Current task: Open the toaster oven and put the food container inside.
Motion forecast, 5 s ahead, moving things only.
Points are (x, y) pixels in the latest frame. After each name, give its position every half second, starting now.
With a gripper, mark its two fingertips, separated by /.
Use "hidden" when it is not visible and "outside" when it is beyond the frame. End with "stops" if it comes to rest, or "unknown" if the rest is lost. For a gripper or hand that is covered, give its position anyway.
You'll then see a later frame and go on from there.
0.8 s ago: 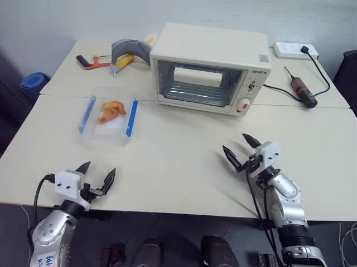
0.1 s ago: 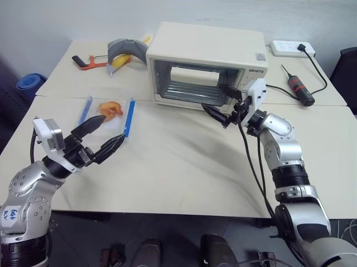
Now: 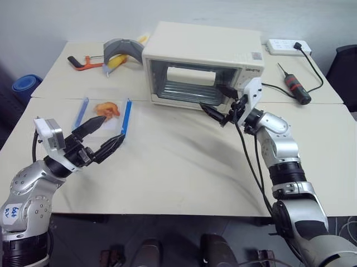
glass toaster oven door: (191, 86) (189, 96) (185, 102) (184, 101) (185, 111) (186, 120) (182, 126) (193, 127) (189, 127) stops
clear food container with blue clips: (104, 118) (103, 119) (101, 120) (99, 120) (101, 119) (104, 118) (103, 119) (115, 116) (111, 116) (108, 117) (105, 120)
fried chicken drumstick: (104, 116) (103, 116) hidden hidden hidden hidden (101, 118) (114, 114) (110, 114) (107, 115) (104, 117)
fried chicken wing: (108, 108) (107, 109) hidden hidden hidden hidden (107, 108) (119, 105) (115, 105) (113, 106) (112, 108)
left gripper: (107, 116)/(125, 134) (114, 102)/(126, 113) (133, 82)/(137, 85) (142, 71)/(144, 72) (149, 89)/(153, 94) (157, 108)/(163, 117) (107, 136)/(122, 150) (47, 160)/(75, 164) (88, 135)/(98, 139) (90, 126)/(93, 129) (79, 126)/(81, 129)
right gripper: (199, 103)/(216, 85) (193, 121)/(209, 100) (187, 132)/(201, 109) (186, 132)/(200, 108) (205, 144)/(218, 119) (223, 155)/(235, 130) (221, 159)/(233, 132) (208, 165)/(215, 133) (214, 168)/(221, 136) (217, 169)/(224, 137) (216, 168)/(226, 138)

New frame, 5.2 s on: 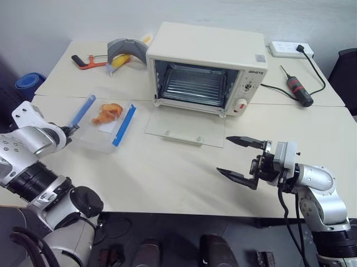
glass toaster oven door: (186, 127) (187, 127) (187, 127) (189, 127) (191, 127) (186, 126) (192, 127) (187, 127) (184, 126) (179, 126) (182, 127)
clear food container with blue clips: (104, 121) (107, 116) (117, 112) (186, 122) (195, 106) (193, 116) (200, 116) (195, 112) (191, 82) (185, 82) (189, 84)
fried chicken drumstick: (104, 117) (112, 113) (127, 112) (187, 128) (193, 112) (191, 121) (198, 121) (192, 119) (190, 86) (184, 86) (187, 87)
fried chicken wing: (112, 108) (126, 104) (146, 104) (209, 129) (215, 115) (214, 122) (221, 123) (216, 121) (213, 92) (207, 88) (210, 89)
left gripper: (77, 126)/(79, 128) (75, 112)/(77, 115) (83, 102)/(84, 104) (157, 100)/(158, 103) (168, 85)/(168, 87) (166, 75)/(165, 81) (153, 140)/(153, 143) (180, 135)/(181, 137) (176, 92)/(177, 95) (148, 108)/(152, 113) (126, 123)/(136, 140)
right gripper: (216, 168)/(226, 138) (220, 166)/(231, 137) (226, 163)/(238, 135) (234, 166)/(249, 140) (234, 170)/(252, 144) (232, 164)/(252, 139) (223, 158)/(227, 152) (219, 137)/(220, 135) (213, 102)/(214, 101) (234, 120)/(235, 118) (221, 137)/(222, 135)

